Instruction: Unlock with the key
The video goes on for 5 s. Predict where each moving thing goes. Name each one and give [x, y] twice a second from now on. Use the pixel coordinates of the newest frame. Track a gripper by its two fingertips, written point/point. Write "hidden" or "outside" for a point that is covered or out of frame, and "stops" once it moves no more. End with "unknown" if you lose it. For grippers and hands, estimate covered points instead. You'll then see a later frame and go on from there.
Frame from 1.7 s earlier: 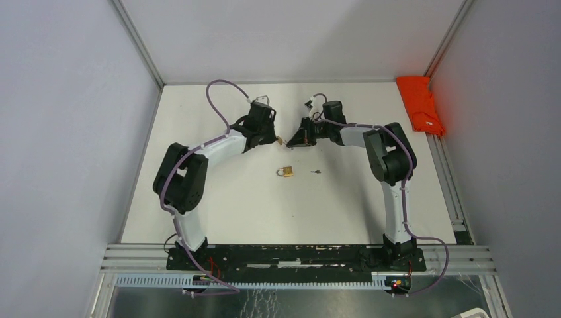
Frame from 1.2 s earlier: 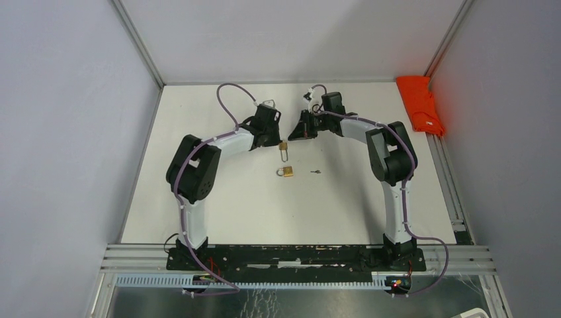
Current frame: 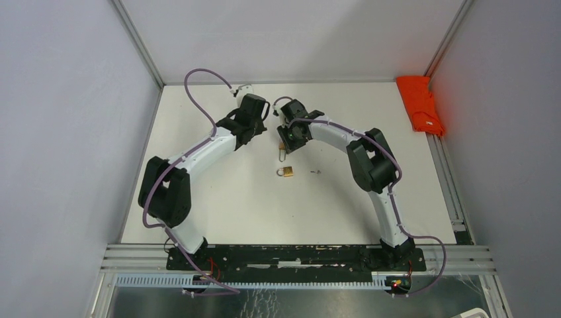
long-shackle brass padlock: [282, 151] [282, 151] [282, 151] [282, 151] [287, 149] [289, 143] stops
robot's left gripper: [257, 126]/[257, 126] [254, 126]/[254, 126] [252, 129]/[252, 129] [252, 128]/[252, 128] [251, 128]/[251, 128] [253, 130]/[253, 130] [260, 133]/[260, 133] [275, 136]/[275, 136] [259, 125]/[259, 125] [253, 123]/[253, 123] [247, 118]/[247, 118]
robot's right gripper: [288, 152]/[292, 150] [291, 155]/[295, 153] [284, 149]/[289, 147] [284, 153]/[288, 151] [293, 151]/[297, 149] [298, 148]/[298, 148] [298, 146]/[298, 146] [299, 148]/[300, 148] [289, 143]/[291, 142] [293, 146]/[295, 144] [292, 149]/[294, 148]

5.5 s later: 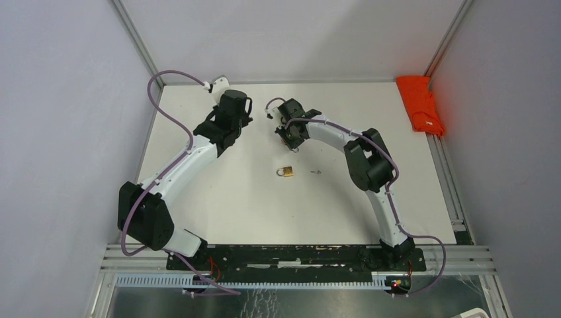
robot's left gripper: [242, 114]/[242, 114] [243, 115]/[243, 115] [246, 118]/[246, 118] [245, 118]/[245, 118] [243, 116]/[243, 116] [243, 117]/[243, 117] [243, 122]/[243, 122] [248, 131]/[248, 131] [265, 133]/[265, 133] [263, 131]/[263, 131] [256, 127]/[256, 127]
robot's right gripper: [292, 147]/[292, 147] [289, 151]/[289, 151] [287, 150]/[288, 150] [277, 148]/[280, 146] [287, 151]/[290, 148] [289, 150]/[289, 150] [288, 149]/[288, 149] [288, 145]/[288, 145] stops

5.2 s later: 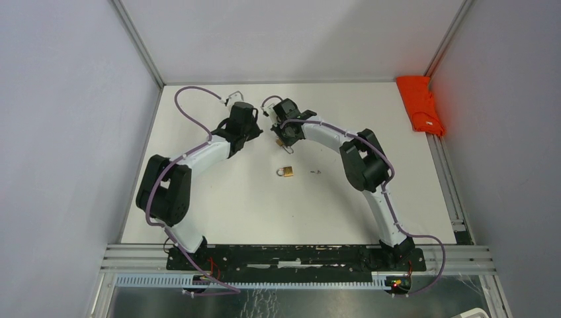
long-shackle brass padlock: [284, 146] [283, 141] [283, 140] [284, 146] [283, 147] [290, 141] [299, 134] stops
robot's left gripper: [257, 128]/[257, 128] [268, 138]/[269, 137] [277, 137]/[279, 136] [281, 138]/[282, 137] [276, 137]/[277, 136] [262, 118]/[263, 117] [267, 131]/[269, 131] [262, 132]/[265, 132] [269, 137]/[271, 137] stops
robot's right gripper: [288, 143]/[288, 143] [291, 143]/[291, 143] [284, 139]/[284, 139] [284, 143]/[284, 143] [284, 146]/[284, 146] [290, 140]/[290, 140] [299, 134]/[303, 132] [311, 148]/[317, 144] [321, 177]/[325, 174] [320, 171]/[322, 169] [321, 169]/[321, 169]

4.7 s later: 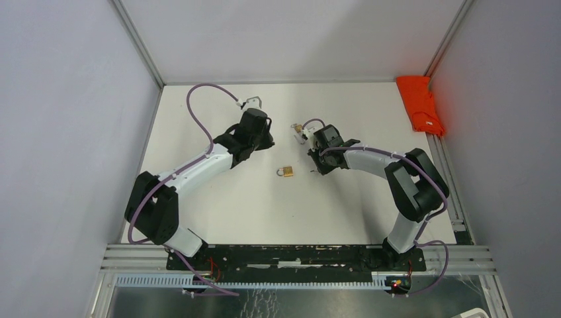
small metal key: [316, 171] hidden hidden [313, 148] [313, 146] [308, 144] [300, 143] [297, 142] [298, 138] [301, 139] [305, 140]
robot's left gripper: [269, 139]/[271, 138] [270, 140]/[272, 140] [294, 145]/[294, 145] [313, 144]/[314, 144] [304, 138]/[304, 138] [303, 136]/[302, 138] [302, 138]/[300, 140] [301, 141]/[299, 144] stops
robot's right gripper: [321, 170]/[321, 169] [321, 169]/[321, 169] [317, 159]/[317, 159] [313, 145]/[313, 145] [317, 142]/[317, 142] [310, 143]/[310, 143] [300, 141]/[300, 141] [298, 139]/[298, 139] [298, 137]/[298, 137] [303, 136]/[303, 136] [307, 140]/[307, 140]

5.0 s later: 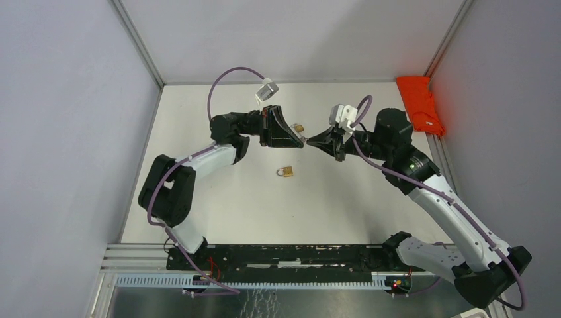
small metal key: [305, 141] [306, 144] [304, 139] [308, 123] [299, 134] [298, 145] stops
robot's left gripper: [303, 144]/[303, 144] [302, 143]/[302, 143] [302, 140]/[302, 140] [320, 100]/[320, 100] [295, 137]/[295, 137] [296, 147]/[296, 147] stops
robot's right gripper: [308, 140]/[308, 140] [309, 147]/[309, 144] [316, 135]/[319, 130] [324, 115]/[328, 112] [322, 118]/[323, 116] [309, 136]/[310, 135] [301, 144]/[301, 143] [301, 142]/[301, 142] [302, 137]/[302, 137] stops

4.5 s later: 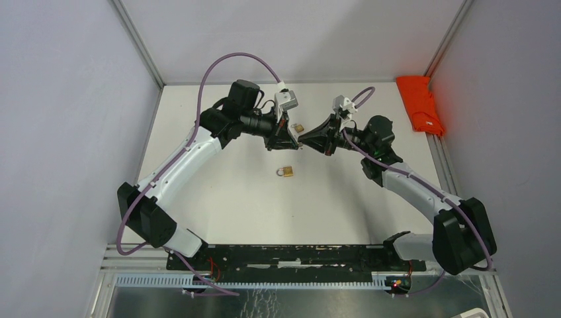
small metal key: [301, 147] [299, 146] [298, 147] [296, 149] [295, 152] [294, 155] [294, 156] [298, 158] [315, 160] [321, 163] [320, 164]
robot's left gripper: [298, 147]/[298, 147] [298, 147]/[298, 147] [297, 146]/[297, 146] [296, 148]/[296, 148] [294, 151]/[294, 151] [293, 153]/[293, 153] [295, 147]/[295, 147] [294, 136]/[294, 136] [278, 160]/[282, 162] [276, 171]/[285, 176] [279, 166]/[287, 171]
robot's right gripper: [299, 139]/[299, 138] [301, 138]/[301, 136] [298, 141]/[298, 140] [296, 145]/[296, 145] [295, 148]/[295, 148] [294, 151]/[294, 151] [295, 155]/[295, 155] [302, 152]/[302, 152] [323, 160]/[323, 160] [324, 165]/[324, 165] [324, 164]/[324, 164]

